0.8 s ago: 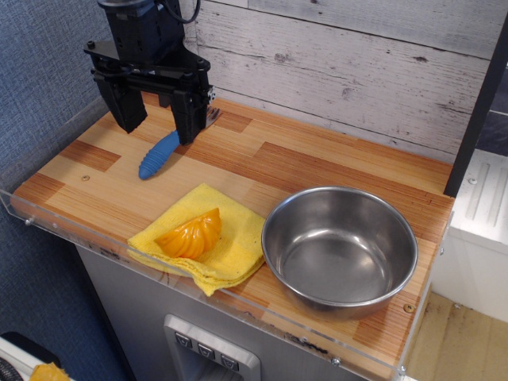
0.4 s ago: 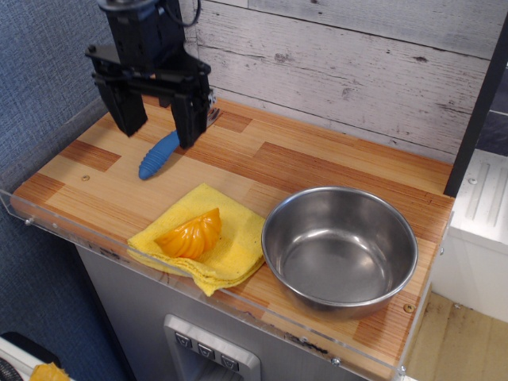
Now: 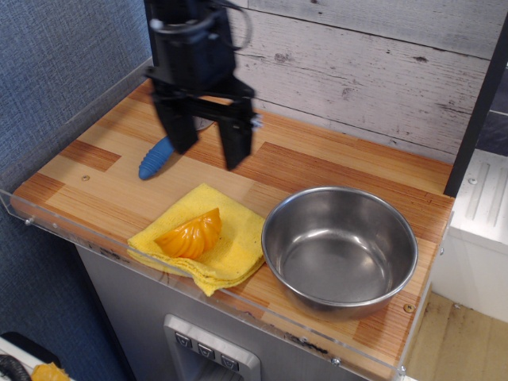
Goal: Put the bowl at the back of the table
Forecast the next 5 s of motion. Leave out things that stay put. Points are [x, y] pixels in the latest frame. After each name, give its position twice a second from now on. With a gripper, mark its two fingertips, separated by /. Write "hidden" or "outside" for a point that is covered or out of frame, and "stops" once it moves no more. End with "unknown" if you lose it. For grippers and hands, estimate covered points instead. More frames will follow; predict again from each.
stainless steel bowl: [339, 252] [339, 252] [339, 246] [354, 234] [371, 212] [351, 150] [299, 118] [260, 122] [255, 131] [254, 136] [254, 136]
black robot gripper: [183, 151]/[234, 167] [263, 166]/[310, 193] [290, 193]/[323, 214] [298, 202]/[316, 214] [301, 189]/[311, 196] [283, 135]/[292, 141] [237, 112]/[246, 116] [202, 120]/[211, 124] [198, 130]/[208, 134] [193, 133]/[208, 136] [172, 98]/[211, 104]

